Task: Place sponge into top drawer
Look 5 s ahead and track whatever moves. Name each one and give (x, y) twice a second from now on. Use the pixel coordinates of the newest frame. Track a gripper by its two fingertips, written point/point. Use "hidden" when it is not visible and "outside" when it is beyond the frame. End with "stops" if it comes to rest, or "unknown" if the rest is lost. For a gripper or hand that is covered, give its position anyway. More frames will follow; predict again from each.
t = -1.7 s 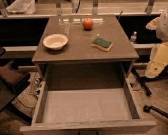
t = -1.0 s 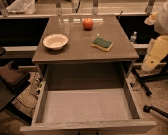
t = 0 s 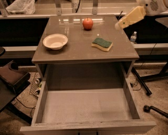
green and yellow sponge: (102, 44) (102, 44) (102, 44) (102, 44) (102, 44) (102, 44) (102, 44) (100, 44) (97, 45) stops
robot gripper with yellow fingers: (117, 27)/(137, 1) (114, 29)/(134, 6) (110, 37)/(129, 17) (106, 46)/(124, 29) (103, 49)/(120, 34) (98, 50)/(115, 35) (96, 51)/(111, 38) (96, 51)/(106, 40) (96, 50)/(104, 42) stops

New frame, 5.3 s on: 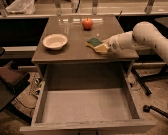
green and yellow sponge: (96, 44) (106, 40) (116, 36) (124, 41) (121, 51) (111, 64) (97, 80) (89, 87) (83, 90) (83, 91) (82, 92)
robot gripper with yellow fingers: (96, 49)/(102, 42) (106, 45)/(113, 37) (117, 42)/(124, 32) (125, 48)/(132, 37) (122, 60)/(128, 47) (112, 73)/(118, 59) (99, 89)/(104, 74) (91, 95)/(95, 81) (85, 98)/(89, 85) (85, 99)/(89, 86) (84, 100)/(88, 87)

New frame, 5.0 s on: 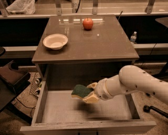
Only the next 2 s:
green and yellow sponge: (82, 92) (81, 96) (82, 101) stops
robot gripper with yellow fingers: (84, 100)/(88, 87) (83, 106)/(88, 87) (84, 112)/(92, 80) (90, 93)/(102, 64) (101, 69)/(118, 44)

